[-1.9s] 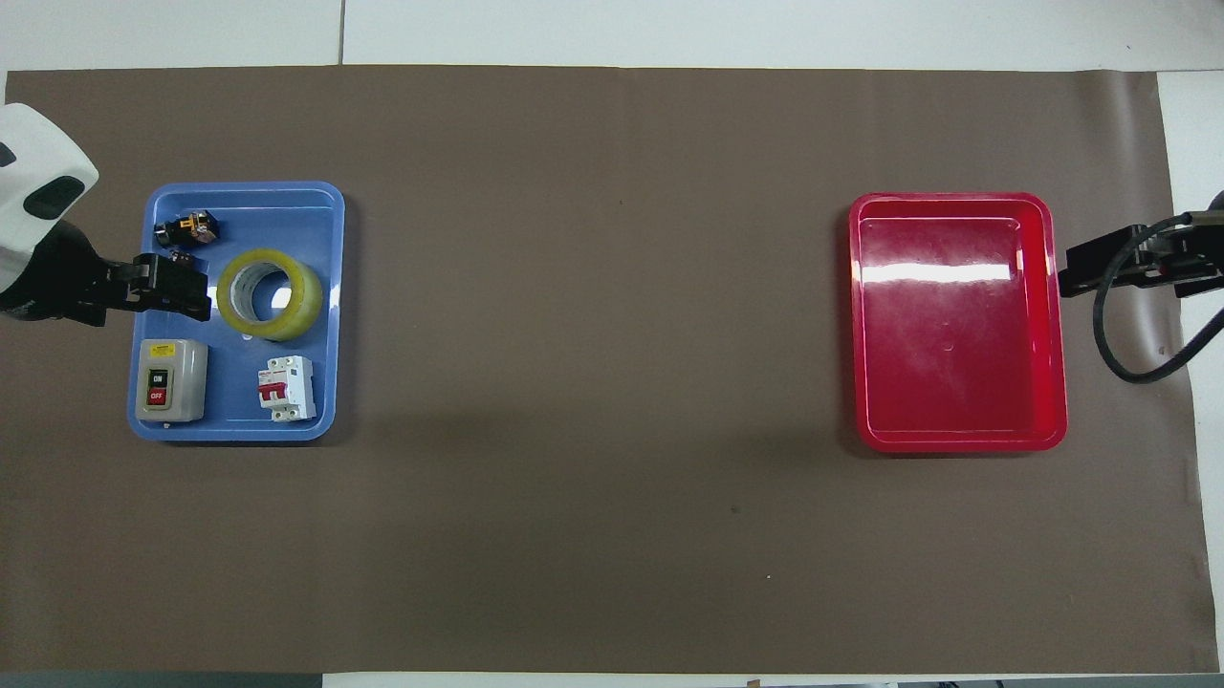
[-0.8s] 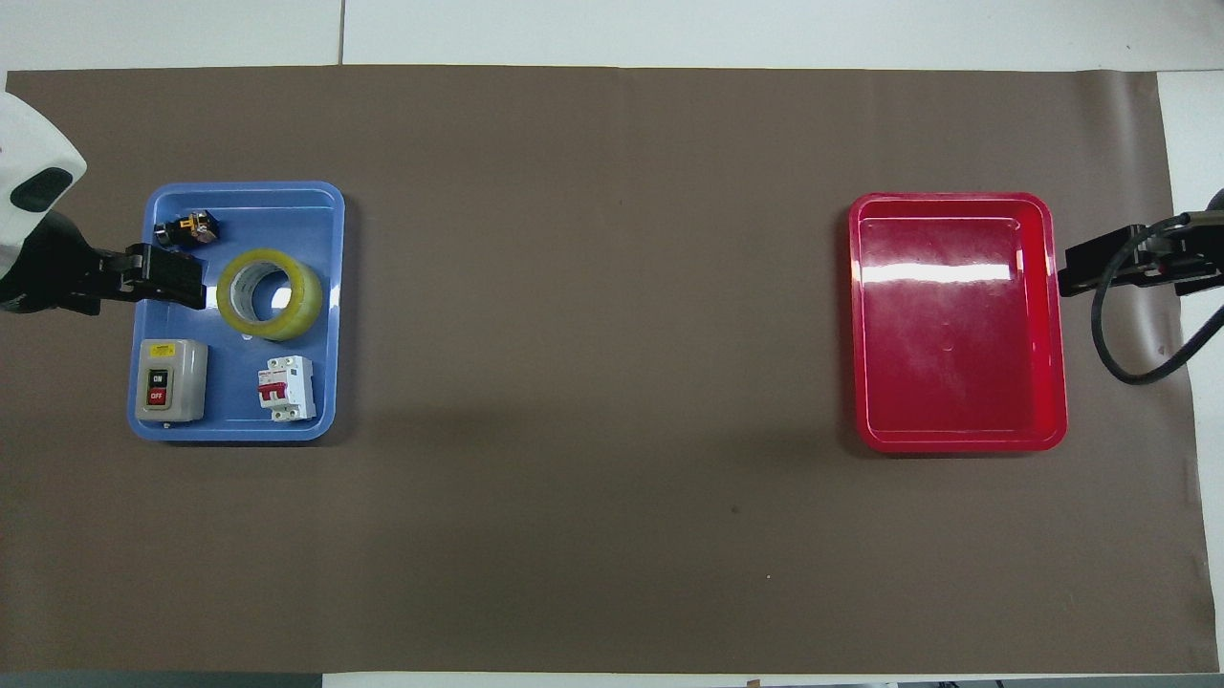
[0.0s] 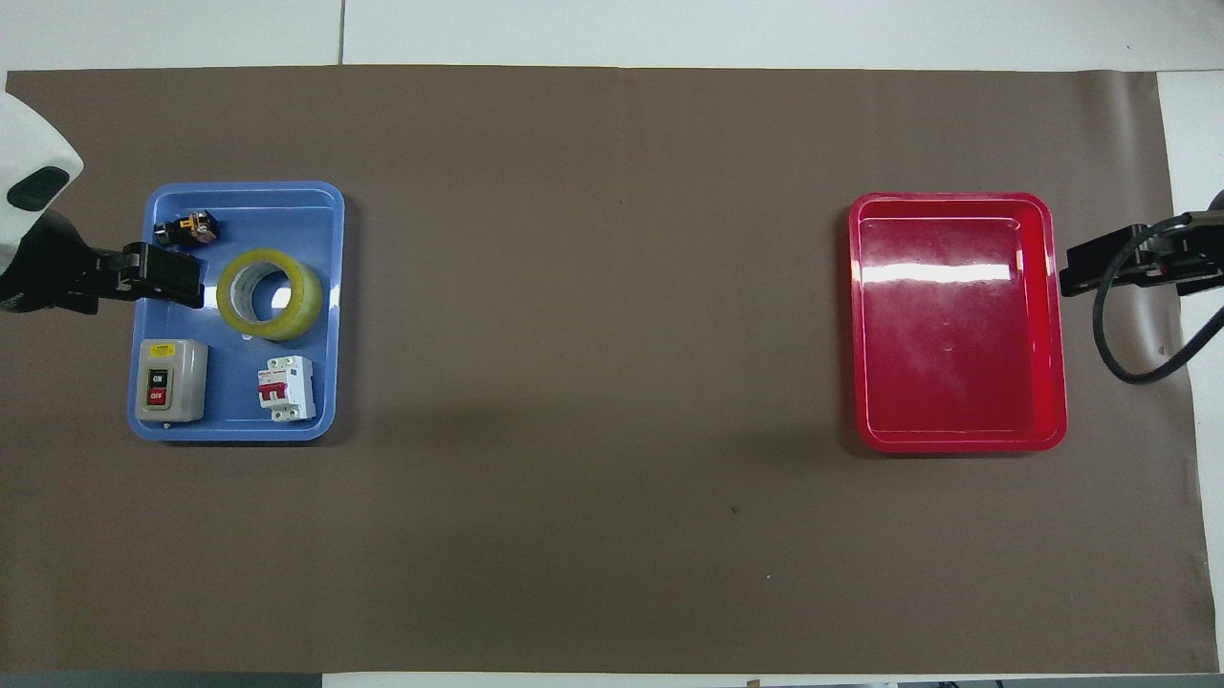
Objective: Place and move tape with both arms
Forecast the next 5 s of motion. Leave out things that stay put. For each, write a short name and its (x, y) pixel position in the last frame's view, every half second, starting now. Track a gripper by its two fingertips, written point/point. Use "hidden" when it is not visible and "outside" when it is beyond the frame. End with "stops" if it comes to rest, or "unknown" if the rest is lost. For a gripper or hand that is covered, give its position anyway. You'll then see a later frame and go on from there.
yellow tape roll: (268, 294) (268, 294) (268, 294) (268, 294) (268, 294) (268, 294) (268, 289) (329, 247) (588, 297) (605, 310) (610, 315)
robot's left gripper: (187, 292)/(85, 299) (156, 254)/(58, 267) (165, 241)/(86, 258) (178, 264)/(105, 280) (242, 282)/(176, 295) (249, 293)/(193, 306) (234, 295)/(219, 299) (291, 255)/(274, 261) (559, 309)/(545, 317) (586, 324)/(574, 332) (585, 296)/(536, 329)

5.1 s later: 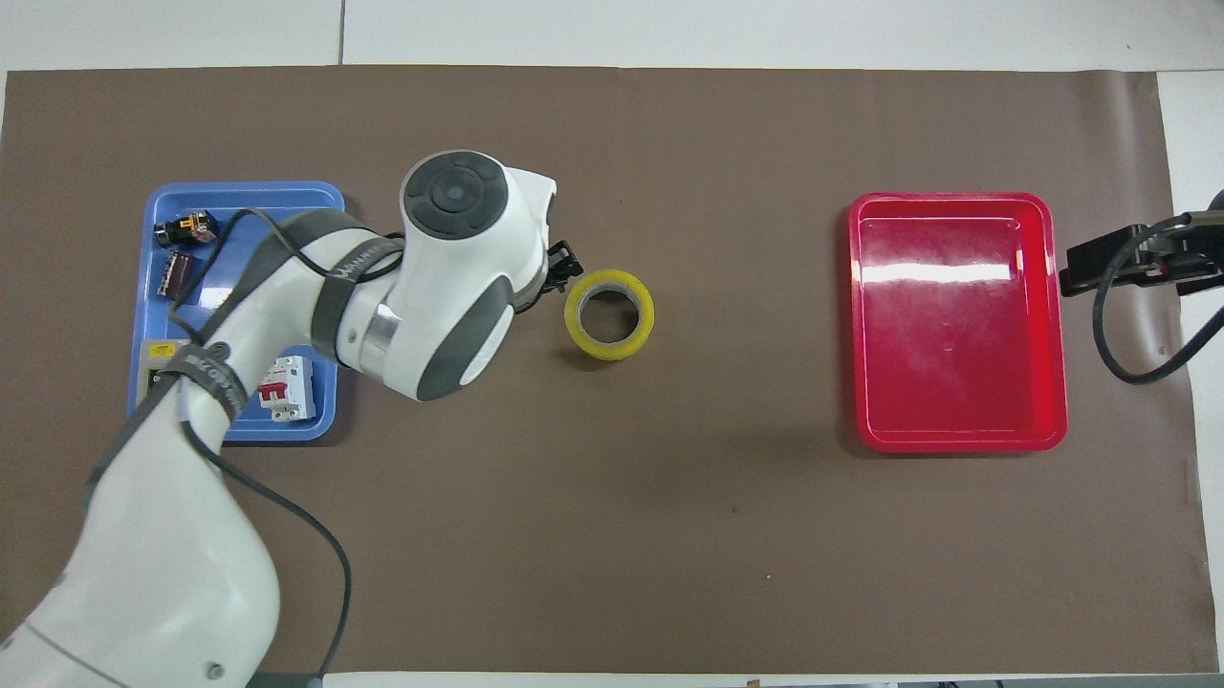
yellow tape roll: (610, 315) (610, 315) (610, 315) (610, 315) (610, 315) (617, 322) (677, 299) (929, 296) (960, 330) stops
robot's left gripper: (553, 282)/(492, 319) (311, 283)/(220, 308) (215, 311)/(118, 323) (223, 319)/(127, 330) (218, 317)/(120, 329) (209, 315)/(110, 328) (207, 306)/(107, 319) stops
robot's right gripper: (1182, 279)/(1071, 281) (1118, 289)/(1014, 295) (797, 290)/(717, 304) (689, 314)/(622, 324) (680, 315)/(622, 324) (659, 318)/(643, 320) (723, 296)/(705, 298) (983, 280)/(965, 286) (992, 315)/(977, 321) (993, 317)/(978, 323) (1042, 297)/(981, 315)

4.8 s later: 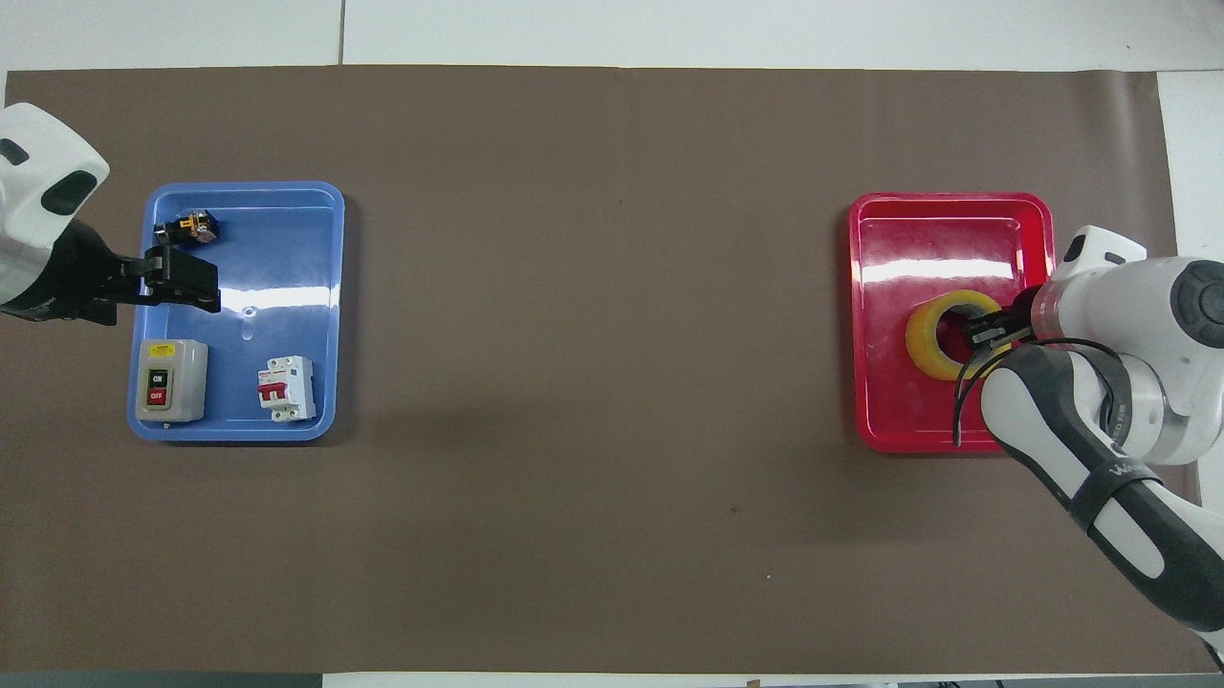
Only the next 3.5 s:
robot's right gripper: (1001, 311)/(970, 324) (1133, 284)/(1042, 298) outside/(1159, 324) outside/(1128, 319) outside/(1116, 311) outside/(1111, 311) outside/(1109, 313) (1222, 311)/(1106, 305)

